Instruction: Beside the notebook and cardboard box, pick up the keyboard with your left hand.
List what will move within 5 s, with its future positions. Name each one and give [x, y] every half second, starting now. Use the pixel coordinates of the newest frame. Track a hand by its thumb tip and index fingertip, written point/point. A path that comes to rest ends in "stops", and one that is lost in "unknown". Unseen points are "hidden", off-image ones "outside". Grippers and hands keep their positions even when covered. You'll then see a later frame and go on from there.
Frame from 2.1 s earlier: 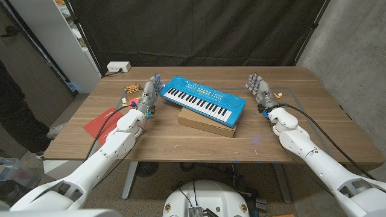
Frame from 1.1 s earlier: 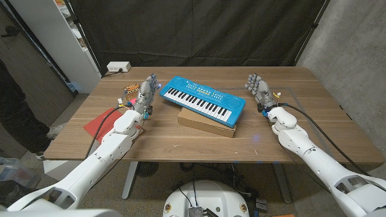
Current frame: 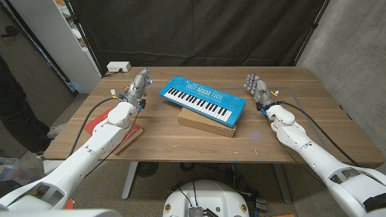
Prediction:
left robot hand: [148, 68]/[149, 71] [150, 66]/[149, 72] [152, 64]/[149, 73] [152, 66]/[151, 74] [153, 67]/[152, 76] [153, 69]/[154, 77] [155, 69]/[157, 79] [156, 69]/[160, 80] [158, 69]/[164, 81] [162, 70]/[167, 81] [166, 71]/[169, 82]
right robot hand: [248, 79]/[252, 74] [247, 78]/[250, 73] [246, 77]/[249, 72] [246, 74]/[247, 69] [247, 71]/[246, 66] [248, 69]/[244, 63] [248, 68]/[244, 63] stops

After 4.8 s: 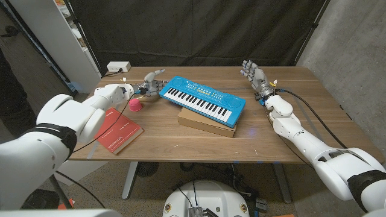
blue toy keyboard: [203, 99] [203, 99] [203, 99] [203, 99] [202, 98] [202, 96] [201, 93] [201, 90] [200, 86] [198, 84] [196, 81]
left robot hand: [165, 70]/[168, 81] [169, 72]/[170, 82] [173, 74]/[171, 83] [177, 75]/[173, 83] [176, 77]/[171, 84] [175, 79]/[169, 85] [174, 80]/[168, 85] [173, 76]/[167, 81] [171, 72]/[166, 78] [169, 70]/[163, 76] [165, 67]/[160, 72]
right robot hand: [248, 66]/[245, 60] [250, 66]/[246, 60] [252, 66]/[248, 61] [254, 66]/[250, 61] [254, 66]/[250, 61] [254, 66]/[250, 60] [255, 66]/[250, 60] [255, 65]/[250, 60] [256, 64]/[251, 59] [256, 63]/[251, 58] [257, 61]/[252, 56]

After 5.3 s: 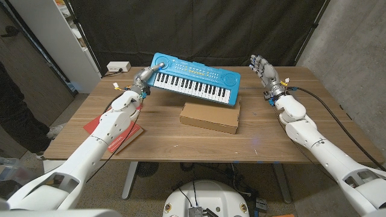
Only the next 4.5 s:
blue toy keyboard: [194, 79] [191, 75] [188, 70] [186, 66] [184, 61] [183, 56] [183, 50] [183, 47] [184, 45] [185, 44]
left robot hand: [163, 64]/[158, 70] [159, 59]/[154, 64] [157, 54]/[152, 58] [155, 47]/[150, 51] [155, 41]/[149, 43] [154, 35]/[148, 35] [154, 29]/[147, 28] [155, 25]/[148, 23] [156, 23]/[148, 20] [158, 21]/[149, 17]
right robot hand: [257, 60]/[253, 55] [257, 59]/[253, 54] [259, 58]/[254, 53] [260, 56]/[255, 51] [260, 55]/[256, 49] [261, 54]/[256, 48] [261, 53]/[256, 48] stops

